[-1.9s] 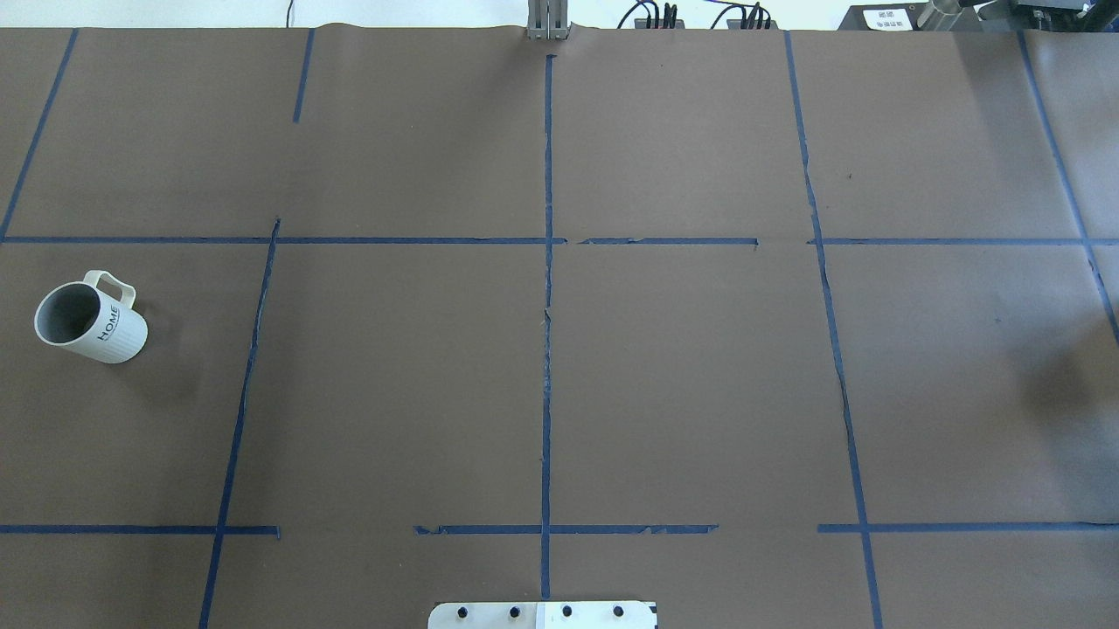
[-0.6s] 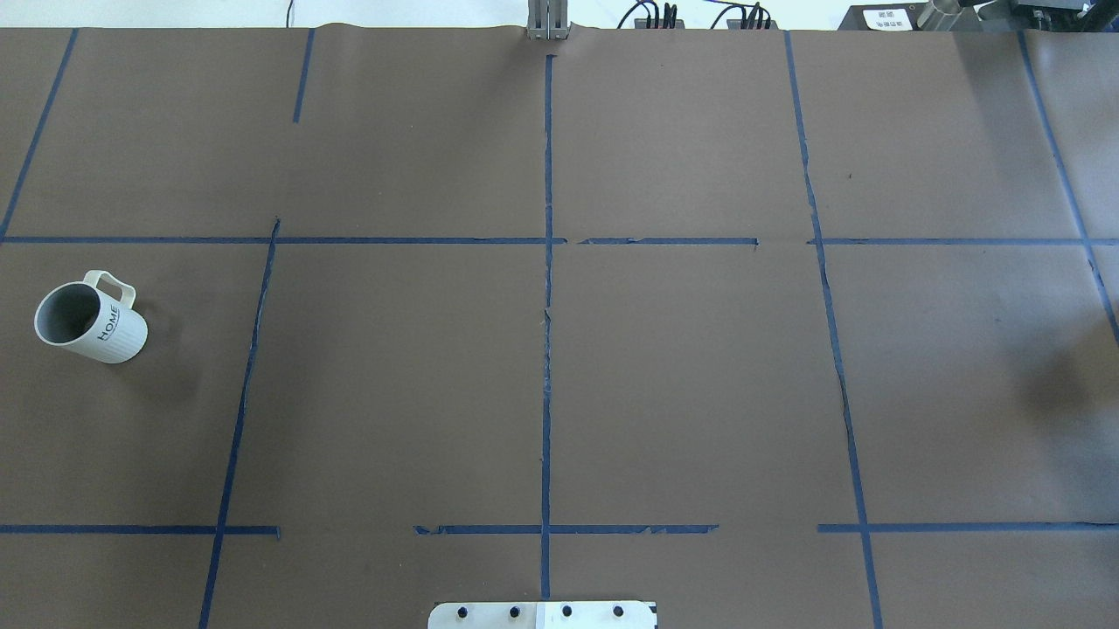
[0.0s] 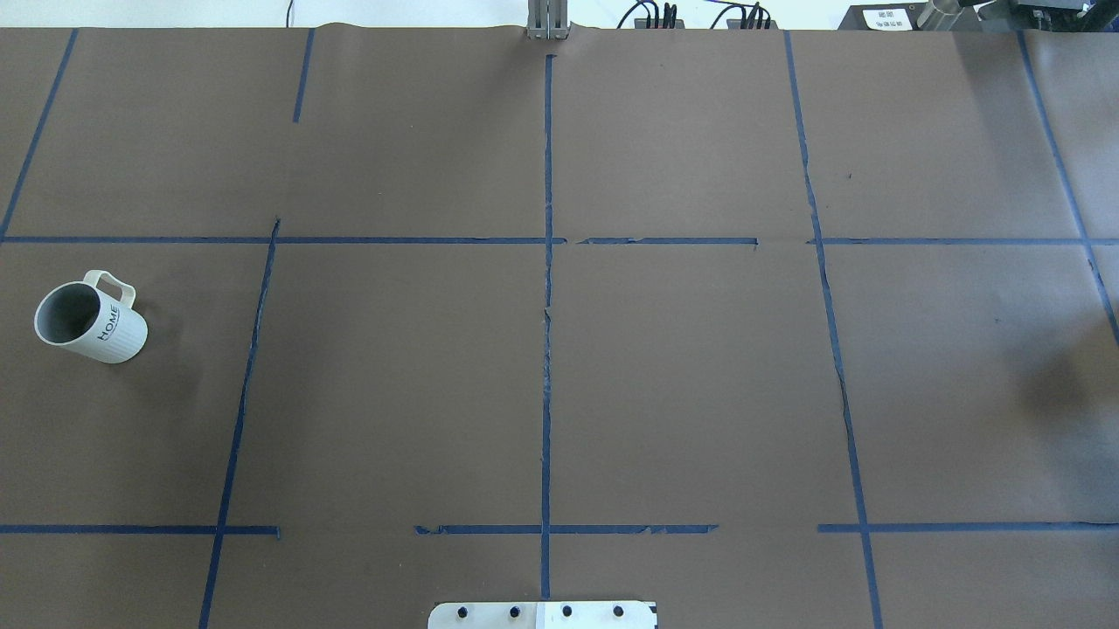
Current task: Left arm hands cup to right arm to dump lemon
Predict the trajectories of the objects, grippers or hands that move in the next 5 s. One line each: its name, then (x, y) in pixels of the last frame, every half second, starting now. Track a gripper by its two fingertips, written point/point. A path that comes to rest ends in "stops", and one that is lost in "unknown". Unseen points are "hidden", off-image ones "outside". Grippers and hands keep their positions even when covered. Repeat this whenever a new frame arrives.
white mug: (93, 320) (93, 320) (93, 320) (93, 319) (95, 309) (144, 276) (235, 247) (361, 256) (438, 249) (486, 234) (515, 224)
robot's left gripper: outside outside/(45, 303) (3, 312)/(67, 319) (38, 318)/(53, 319) (47, 309)/(50, 309) (83, 269)/(86, 269) (193, 244)/(196, 244) (333, 260)/(336, 259) (402, 254)/(405, 253) (455, 235)/(457, 234) (482, 231)/(485, 229)
robot's right gripper: outside outside outside outside outside outside (1037, 222)/(1077, 177) (872, 211)/(908, 167) (739, 228)/(781, 183) (617, 251)/(665, 200) (560, 271)/(612, 217)

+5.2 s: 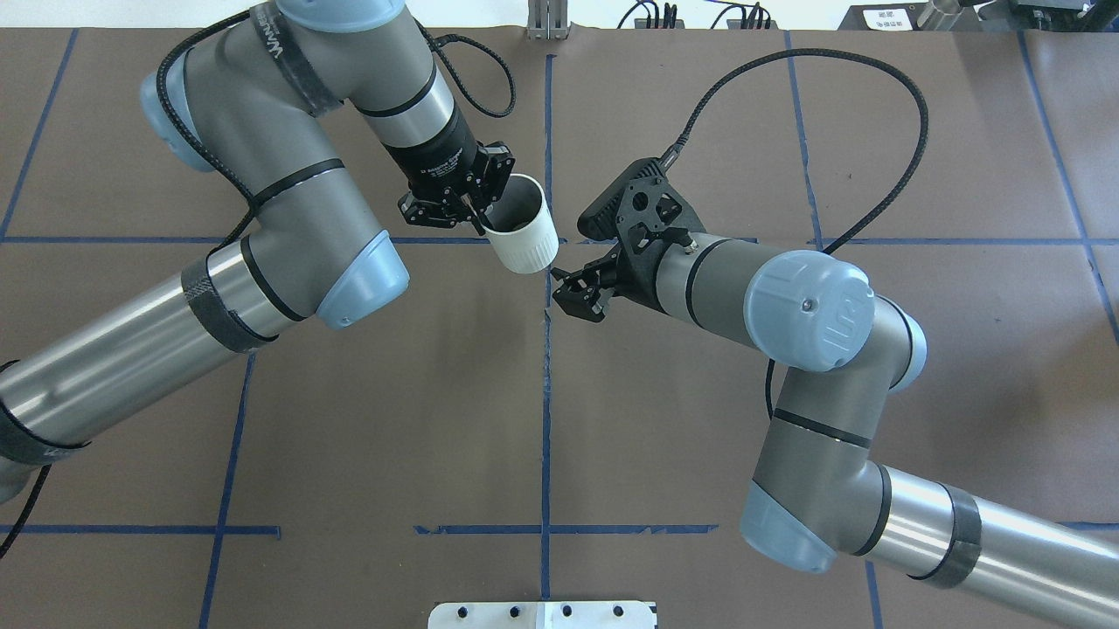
white mug: (521, 224) (534, 227) (562, 238) (570, 243) (569, 243) (567, 243) (570, 242) (583, 240) (662, 219) (778, 190) (942, 203)
robot's left gripper: (489, 231)/(491, 230) (506, 237)/(509, 236) (523, 251)/(526, 249) (531, 255)/(534, 253) (532, 256)/(535, 254) (533, 259)/(538, 256) (486, 261)/(552, 217) (413, 273)/(485, 238) (351, 289)/(425, 275) (323, 288)/(398, 295) (330, 290)/(406, 298)
robot's right gripper: (554, 277)/(607, 223) (551, 282)/(603, 228) (550, 284)/(602, 230) (550, 288)/(602, 234) (550, 289)/(602, 235) (551, 285)/(597, 237) (556, 287)/(601, 239) (572, 285)/(618, 239) (657, 256)/(705, 217) (772, 222)/(827, 190) (910, 246)/(966, 215)

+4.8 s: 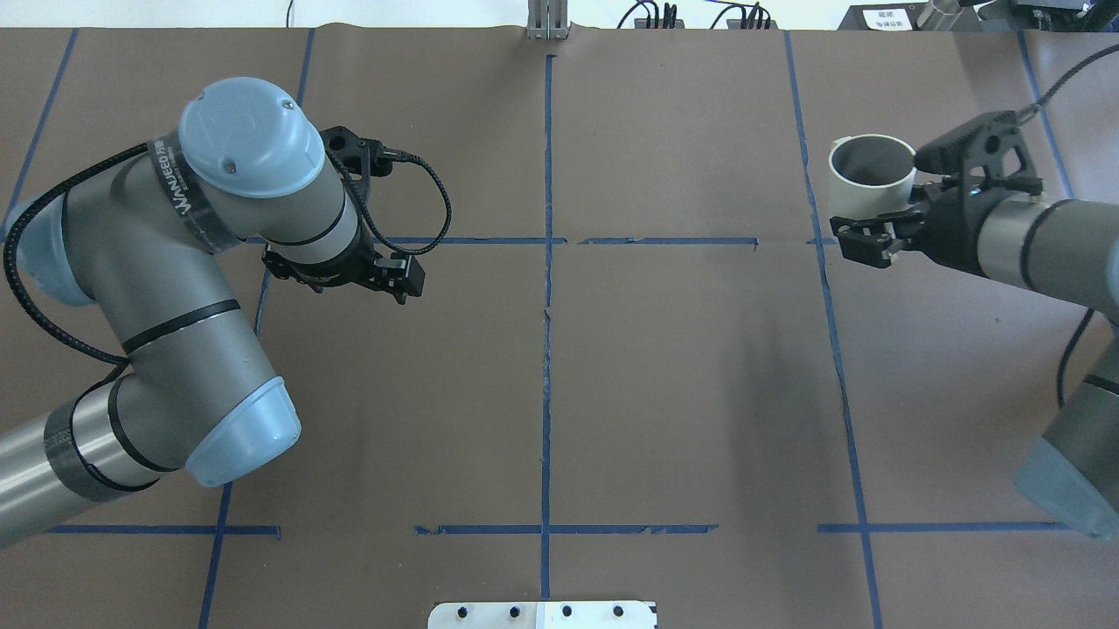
white mug: (869, 178) (1009, 230) (1088, 292) hidden hidden hidden hidden hidden hidden hidden hidden
robot's left gripper: (326, 289)/(401, 299) (338, 292)/(414, 296) (345, 296)/(421, 298) stops
robot's right gripper: (838, 223)/(894, 192) (973, 266)/(1028, 238) (1076, 307)/(1112, 290) outside outside outside outside outside outside outside outside

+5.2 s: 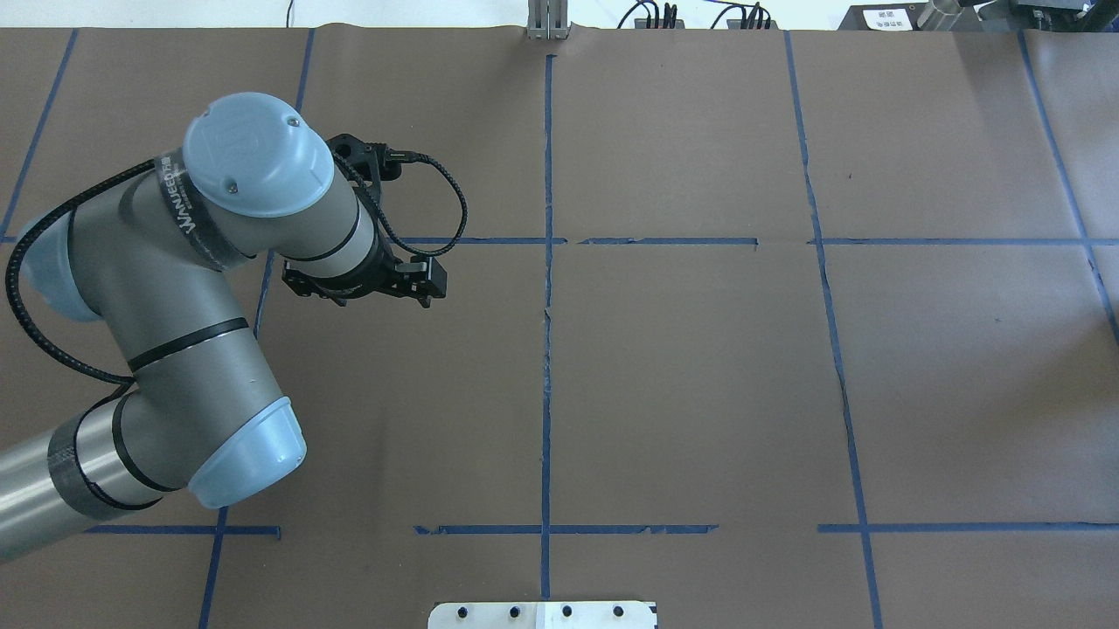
white mug: hidden hidden hidden hidden hidden (769, 179) (598, 203) (547, 228) (526, 244) (507, 259) (507, 259)
robot's left gripper: (349, 301)/(425, 302) (348, 302)/(425, 303) (347, 303)/(424, 304) (355, 313)/(431, 315) (373, 331)/(448, 333) (371, 320)/(446, 307) (384, 293)/(455, 262) (394, 260)/(466, 226) (405, 258)/(477, 223) (422, 266)/(494, 232) (430, 273)/(498, 241)
robot's right gripper: outside outside outside (1043, 187)/(1087, 171) (835, 204)/(877, 177) (666, 237)/(709, 206) (578, 244)/(625, 210) (527, 281)/(577, 244) (507, 296)/(558, 259) (494, 297)/(546, 259) (492, 297)/(544, 259)

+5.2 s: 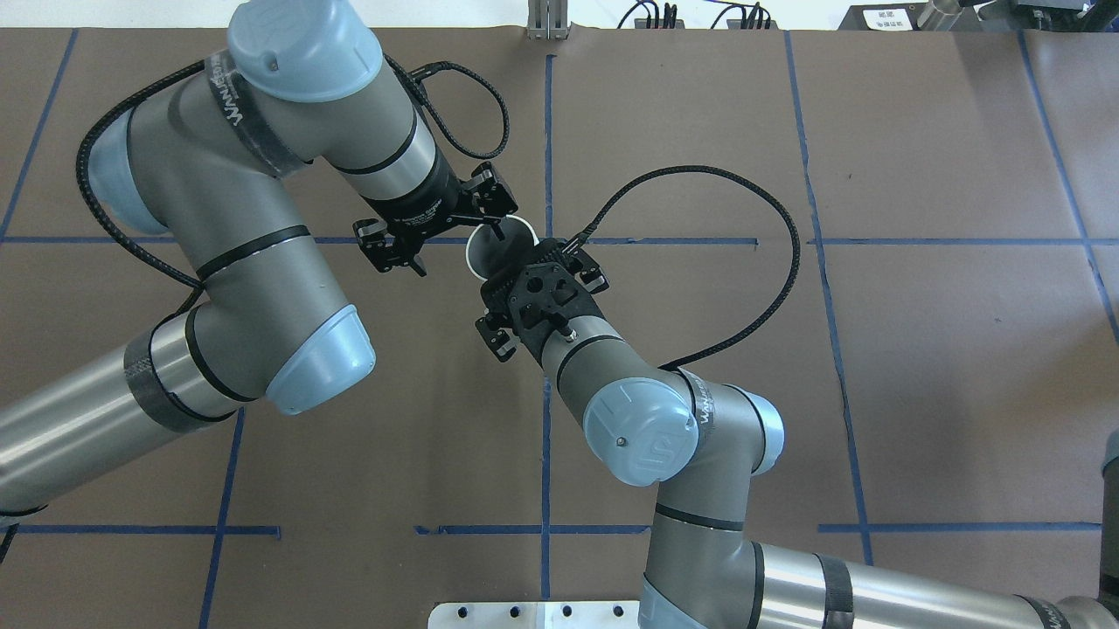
white mug: (507, 259) (507, 259) (507, 259) (507, 259) (508, 261) (509, 264) (498, 254) (430, 233) (337, 213) (224, 232) (123, 275)
robot's left gripper: (437, 276)/(494, 249) (449, 283)/(488, 265) (459, 281)/(488, 268) (465, 279)/(488, 268) (474, 275)/(477, 274) (474, 275)/(476, 273) (463, 266)/(466, 265) (411, 214)/(414, 213) (294, 211)/(297, 210) (156, 217)/(159, 217) (70, 272)/(73, 272)
robot's right gripper: (492, 298)/(544, 260) (491, 297)/(543, 259) (491, 299)/(543, 261) (490, 299)/(542, 261) (488, 307)/(543, 267) (486, 317)/(546, 273) (485, 317)/(545, 273) (483, 318)/(543, 274) (480, 308)/(542, 265) (557, 265)/(616, 229) (702, 198)/(764, 171)

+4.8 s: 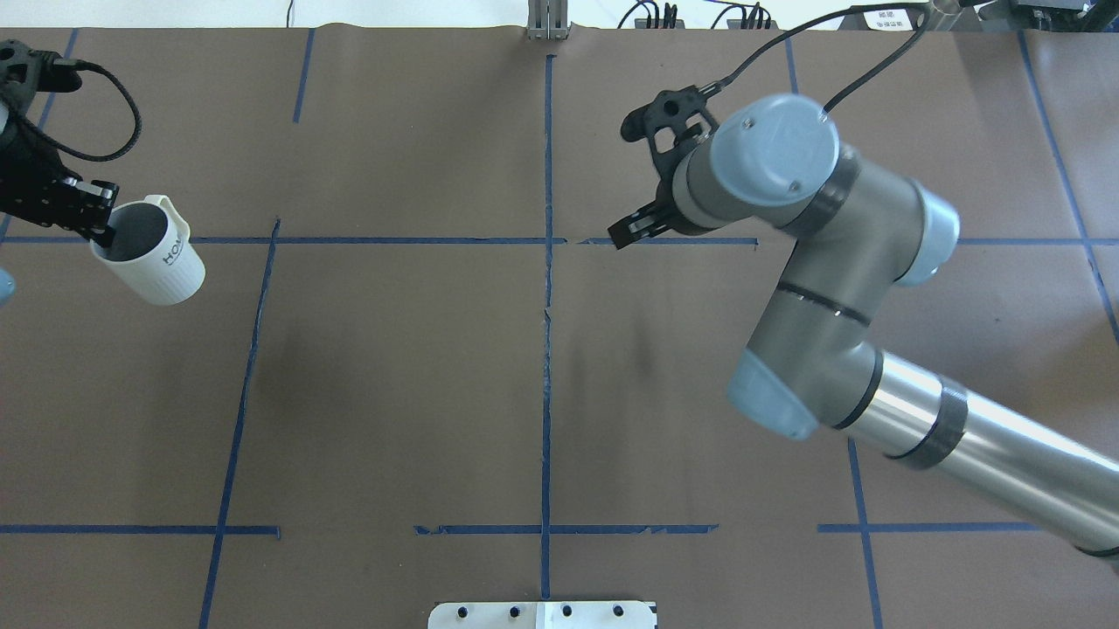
white mug: (150, 252) (99, 295) (84, 309) (91, 299) stops
robot's left gripper: (103, 245)/(106, 245) (47, 293)/(50, 293) (37, 304)/(40, 305) (48, 296)/(51, 296) (48, 297)/(51, 297) (39, 296)/(62, 298) outside outside outside outside outside
robot's right gripper: (629, 234)/(690, 204) (784, 165)/(847, 139) (965, 154)/(1024, 131) (1055, 163)/(1114, 141) (1074, 177)/outside (1091, 186)/outside outside outside outside outside outside

